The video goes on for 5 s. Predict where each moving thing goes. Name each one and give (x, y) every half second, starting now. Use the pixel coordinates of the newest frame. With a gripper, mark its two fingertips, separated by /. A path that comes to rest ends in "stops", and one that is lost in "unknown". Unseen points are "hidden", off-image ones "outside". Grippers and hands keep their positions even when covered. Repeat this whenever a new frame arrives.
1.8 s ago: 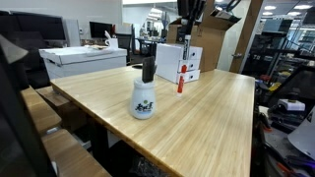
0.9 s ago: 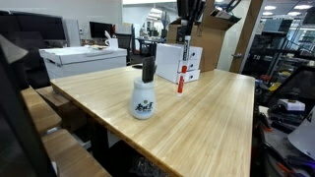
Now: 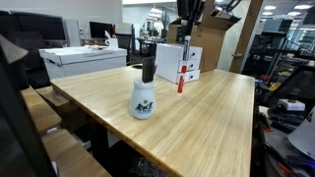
black-capped marker: (187, 44) (187, 44) (187, 44) (187, 44) (187, 44) (187, 44) (188, 51) (189, 59) (182, 69) (178, 76) (180, 77)
red marker: (182, 81) (182, 81) (182, 81) (182, 81) (182, 81) (182, 81) (183, 89) (184, 96) stops
gripper: (187, 35)/(184, 34) (187, 35)/(184, 34) (187, 35)/(184, 34) (187, 35)/(184, 34) (187, 35)/(184, 34) (187, 35)/(184, 35) (189, 40)/(186, 40) (189, 48)/(186, 48) (182, 61)/(179, 61) (179, 68)/(176, 68) (181, 68)/(174, 70)

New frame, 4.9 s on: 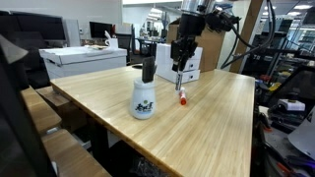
foam brush with wooden handle: (146, 85) (146, 85) (146, 85) (146, 85) (146, 85) (146, 85) (146, 85) (146, 85) (146, 85) (146, 85) (142, 77)
gripper: (181, 69)/(175, 71) (182, 61)/(170, 64) (172, 46)/(161, 47) (166, 42)/(156, 42) (154, 46)/(149, 49) (149, 52)/(149, 59) (144, 62)/(147, 71) (144, 67)/(147, 78) (146, 72)/(148, 80) (145, 77)/(146, 79) (140, 68)/(140, 69)

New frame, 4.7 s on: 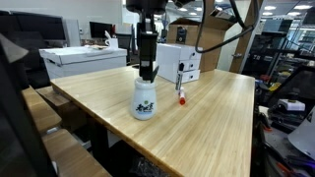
foam brush with wooden handle: (145, 85) (138, 70) (131, 55) (125, 40) (126, 28) (145, 43) (162, 61) (169, 73) (171, 77) (172, 78) (164, 82)
white printed jar: (144, 99) (139, 99) (134, 98) (130, 98) stops
green marker: (148, 88) (142, 89) (137, 89) (132, 89) stops
gripper: (144, 75)/(144, 76) (134, 57)/(134, 57) (127, 38)/(127, 38) (121, 25)/(121, 25) (122, 10)/(121, 10) (143, 29)/(142, 29) (161, 52)/(160, 52) (168, 64)/(168, 64) (170, 67)/(170, 67) (173, 68)/(173, 68) (174, 68)/(172, 69)

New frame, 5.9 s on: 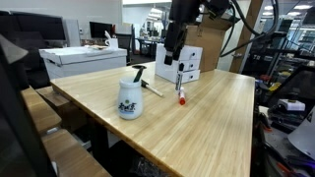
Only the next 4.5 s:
white printed jar: (130, 98) (130, 98) (130, 98) (130, 98) (130, 98) (128, 100) (126, 101) (127, 100) (123, 99) (115, 95)
green marker: (132, 89) (132, 89) (132, 89) (132, 89) (132, 89) (130, 91) (128, 91) (128, 86) (124, 68) (120, 47)
gripper: (175, 60)/(168, 64) (164, 51)/(157, 53) (156, 63)/(152, 69) (145, 73)/(141, 82) (138, 75)/(132, 84) (133, 78)/(130, 82) (132, 78)/(131, 80) (131, 74)/(131, 75) (127, 57)/(127, 58) (124, 28)/(123, 29)

